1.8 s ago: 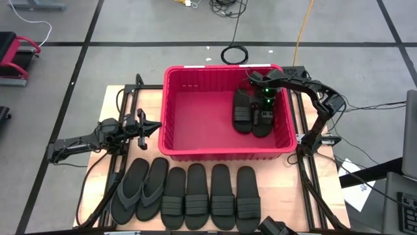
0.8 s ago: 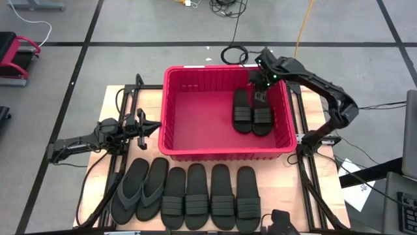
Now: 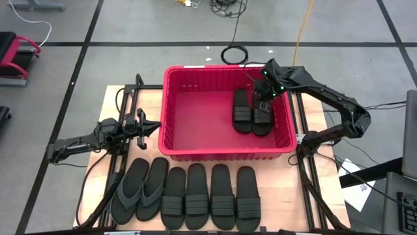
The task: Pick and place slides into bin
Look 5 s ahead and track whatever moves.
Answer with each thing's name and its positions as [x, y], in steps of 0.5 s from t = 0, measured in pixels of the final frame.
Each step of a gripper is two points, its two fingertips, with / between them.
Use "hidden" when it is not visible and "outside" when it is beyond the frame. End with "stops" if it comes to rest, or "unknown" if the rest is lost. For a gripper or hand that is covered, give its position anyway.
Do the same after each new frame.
robot's left gripper: [162, 123]/[162, 124] [162, 123]/[162, 124] [162, 123]/[162, 124] [162, 123]/[162, 124] [162, 123]/[162, 124] [162, 123]/[162, 124] [161, 122]/[161, 123] [161, 122]/[161, 123] [147, 113]/[147, 114] [127, 104]/[126, 104] [140, 102]/[140, 102]
robot's right gripper: [256, 100]/[256, 100] [274, 125]/[274, 125] [281, 138]/[281, 138] [284, 149]/[284, 149] [278, 145]/[278, 145] [274, 133]/[274, 133] [257, 133]/[257, 133] [250, 161]/[250, 161] [273, 123]/[273, 123] [297, 97]/[297, 97] [298, 94]/[298, 94]

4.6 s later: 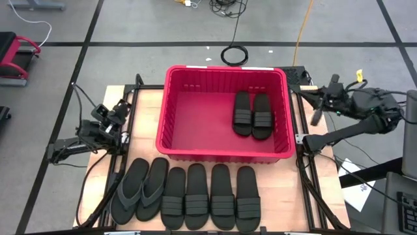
robot's left gripper: [127, 103]/[126, 104] [144, 102]/[144, 102] [181, 113]/[181, 113] [211, 142]/[211, 142] [238, 172]/[238, 172] [247, 176]/[247, 176] [248, 182]/[246, 190] [252, 198]/[250, 211] [247, 191]/[246, 206] [244, 194]/[244, 208] [245, 201]/[245, 210]
robot's right gripper: [299, 92]/[299, 92] [295, 97]/[295, 97] [304, 101]/[304, 101] [307, 107]/[307, 107] [305, 108]/[305, 108] [305, 108]/[305, 108] [304, 111]/[304, 111] [304, 118]/[304, 118] stops

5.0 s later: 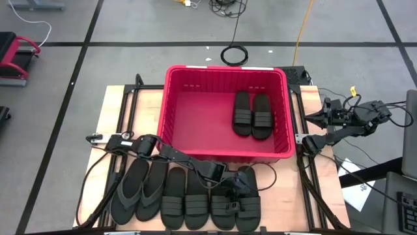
large black slide: [248, 199] [248, 208] [245, 206] [211, 147] [204, 104] [215, 99] [222, 105] [223, 110] [222, 112] [221, 114] [221, 118]
robot's left gripper: [245, 201]/[245, 210] [245, 222]/[244, 222] [238, 222]/[238, 222] [202, 162]/[202, 162] [206, 112]/[206, 112] [212, 113]/[212, 113] [219, 116]/[219, 116] [218, 120]/[218, 120] [218, 121]/[218, 121] [218, 119]/[218, 119] [218, 123]/[218, 123]
robot's right gripper: [304, 118]/[304, 118] [304, 119]/[304, 119] [304, 119]/[304, 119] [304, 117]/[304, 117] [304, 113]/[304, 113] [304, 112]/[304, 112] [305, 110]/[305, 110] [305, 110]/[305, 110] [305, 109]/[305, 109] [305, 109]/[305, 109] [306, 105]/[306, 105]

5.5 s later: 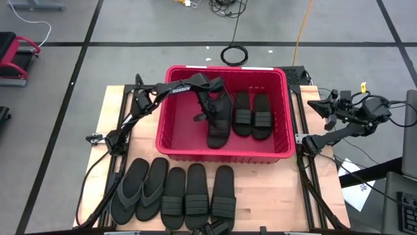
robot's left gripper: [215, 125]/[215, 125] [218, 123]/[218, 123] [222, 121]/[221, 122] [222, 117]/[220, 121] [220, 111]/[218, 116] [216, 128]/[216, 129] [220, 134]/[220, 134] [221, 135]/[221, 135] [218, 130]/[218, 130] [219, 135]/[219, 135] [213, 117]/[213, 117]

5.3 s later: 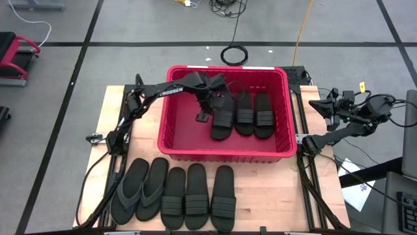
robot's left gripper: [211, 114]/[211, 114] [206, 122]/[206, 122] [212, 123]/[212, 123] [204, 123]/[204, 123] [211, 94]/[211, 94] [209, 116]/[209, 116] [215, 166]/[215, 166] [230, 177]/[230, 178] [228, 198]/[226, 207] [223, 191]/[222, 204] [224, 200]/[221, 211]

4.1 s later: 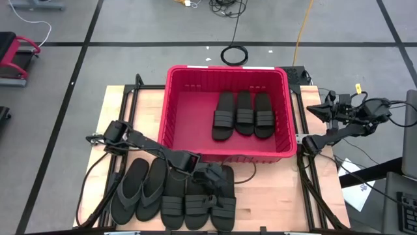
large black slide: [223, 198] [223, 198] [224, 198] [217, 177] [209, 156] [201, 134] [198, 98] [204, 98] [201, 102] [200, 109] [198, 113]
robot's left gripper: [224, 196]/[223, 207] [221, 193]/[220, 205] [223, 201]/[221, 212] [224, 211]/[223, 211] [219, 204]/[219, 205] [190, 148]/[190, 148] [195, 114]/[195, 114] [201, 112]/[201, 112] [199, 113]/[199, 113] [194, 117]/[194, 117] [196, 121]/[196, 121]
robot's right gripper: [307, 108]/[307, 108] [307, 108]/[307, 108] [307, 108]/[307, 108] [307, 109]/[307, 108] [307, 109]/[307, 109] [307, 108]/[307, 108] [301, 113]/[301, 113] stops

